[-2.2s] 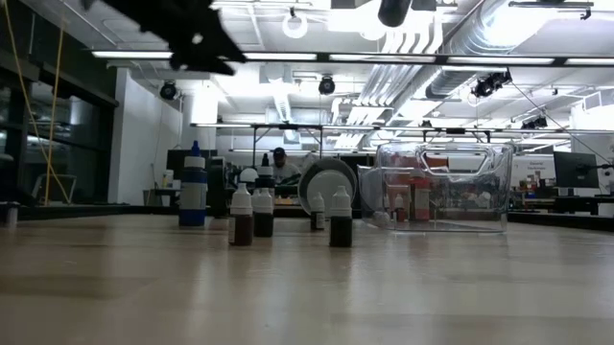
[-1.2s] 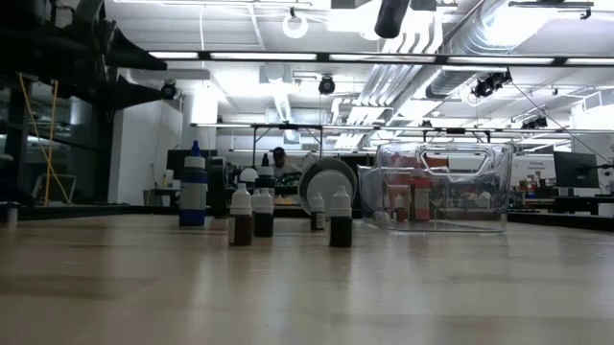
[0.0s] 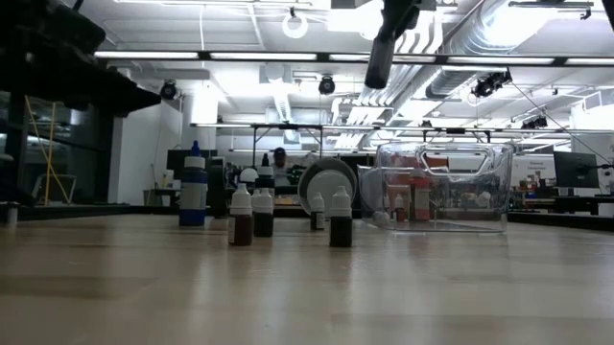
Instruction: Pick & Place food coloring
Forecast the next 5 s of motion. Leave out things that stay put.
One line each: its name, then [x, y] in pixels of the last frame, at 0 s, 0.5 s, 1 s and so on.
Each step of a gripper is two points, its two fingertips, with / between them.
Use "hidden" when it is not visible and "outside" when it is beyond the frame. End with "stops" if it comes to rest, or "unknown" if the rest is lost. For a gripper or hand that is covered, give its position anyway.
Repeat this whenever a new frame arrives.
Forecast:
large dark squeeze bottle: [382, 58] [380, 77] [375, 101] [375, 118] [401, 138] [405, 156] [399, 176] [380, 184] stops
robot's right gripper: [384, 43]/[385, 50] [382, 61]/[384, 67] [376, 87]/[380, 92] [373, 110]/[381, 112] [400, 127]/[407, 127] [404, 146]/[411, 149] [397, 167]/[401, 170] [379, 168]/[380, 169] [380, 182]/[381, 182] [378, 182]/[379, 182] [380, 172]/[382, 173]

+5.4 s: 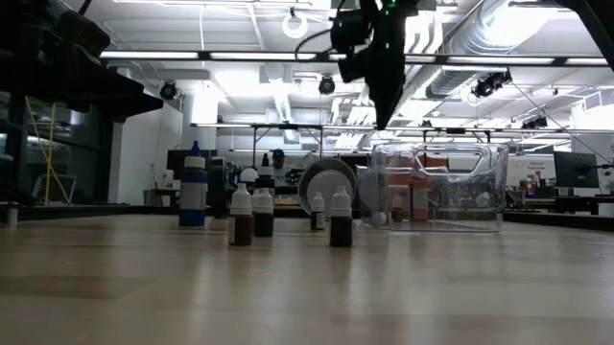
robot's right gripper: [381, 126]/[381, 131] [391, 78]/[384, 93] [412, 22]/[394, 44] outside outside/[564, 51] [593, 45]/[536, 96] [408, 74]/[375, 103] [360, 134]/[340, 147] [348, 163]/[333, 172] [349, 203]/[334, 205] [345, 204]/[335, 205]

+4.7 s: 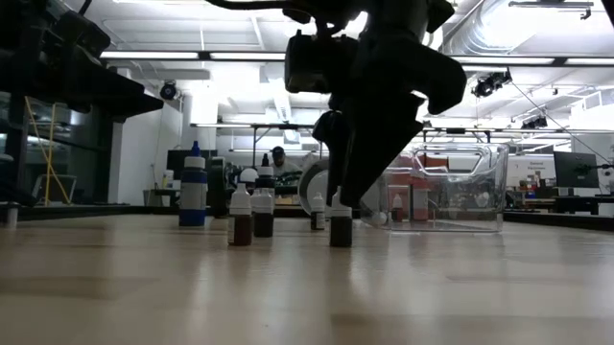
small dark dropper bottle: [341, 219] [341, 219] [341, 219] [347, 169] [355, 85] [370, 36] [410, 66] [430, 117] [419, 168] [409, 182] [412, 199]
robot's right gripper: [346, 203]/[333, 205] [344, 204]/[336, 205] [342, 203]/[339, 204] [353, 182]/[350, 183] [326, 35]/[324, 39] [362, 19]/[362, 22] [423, 56]/[424, 57] [426, 120]/[427, 121] [419, 173]/[422, 174] [407, 177]/[409, 178] [406, 199]/[408, 199]

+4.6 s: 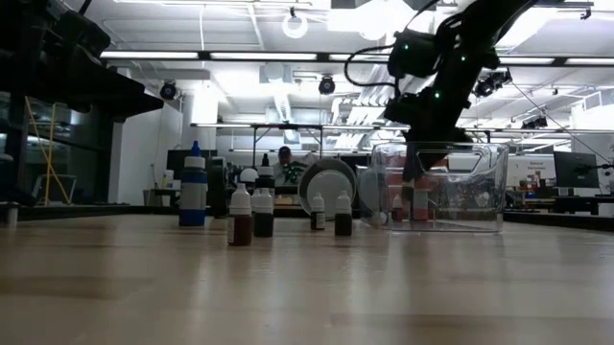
small dark dropper bottle: [408, 183] [410, 200] [404, 205] stops
robot's right gripper: [407, 182]/[409, 183] [404, 201]/[406, 201] [404, 205]/[407, 205] [402, 203]/[410, 204] [397, 170]/[407, 172] [387, 96]/[394, 106] [400, 46]/[401, 65] outside/[431, 19] outside [592, 32]/[553, 70] [533, 99]/[491, 123]

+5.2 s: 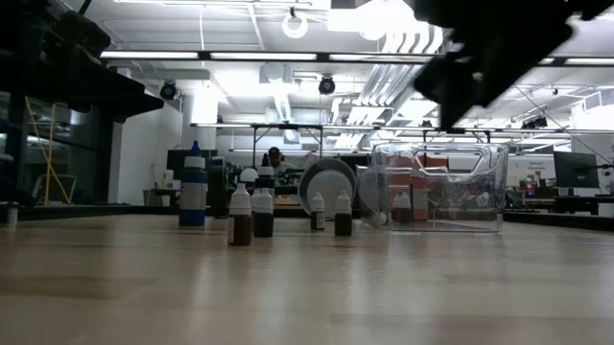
small red dropper bottle: [240, 217] [240, 217] [240, 217] [240, 217] [240, 217] [240, 217] [240, 217] [240, 217] [240, 217] [238, 218] [239, 125]
robot's right gripper: [478, 107]/[444, 129] [357, 121]/[335, 139] [289, 142]/[270, 151] [250, 179]/[233, 178] [256, 195]/[240, 192] [246, 198]/[233, 196] [247, 198]/[236, 197] [243, 199]/[234, 198] [241, 209]/[233, 208] [238, 209]/[235, 208] [239, 120]/[238, 121]

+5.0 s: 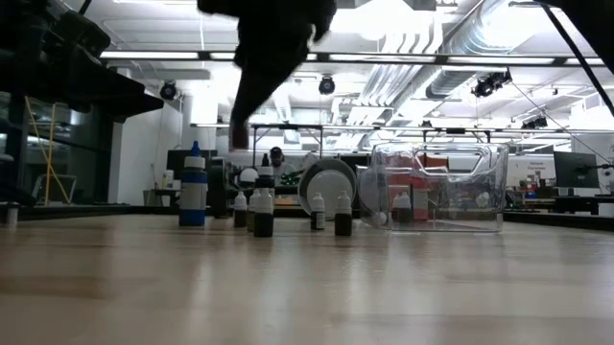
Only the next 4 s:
small red dropper bottle: [239, 125] [302, 71] [372, 73] [416, 80] [433, 108] [434, 160] [429, 181] [424, 195] [418, 203]
robot's right gripper: [239, 120]/[238, 121] [300, 67]/[302, 70] [367, 63]/[371, 67] [418, 77]/[422, 80] [427, 112]/[431, 114] [431, 165]/[435, 165] [425, 189]/[427, 189] [416, 198]/[419, 198] [412, 205]/[415, 205]

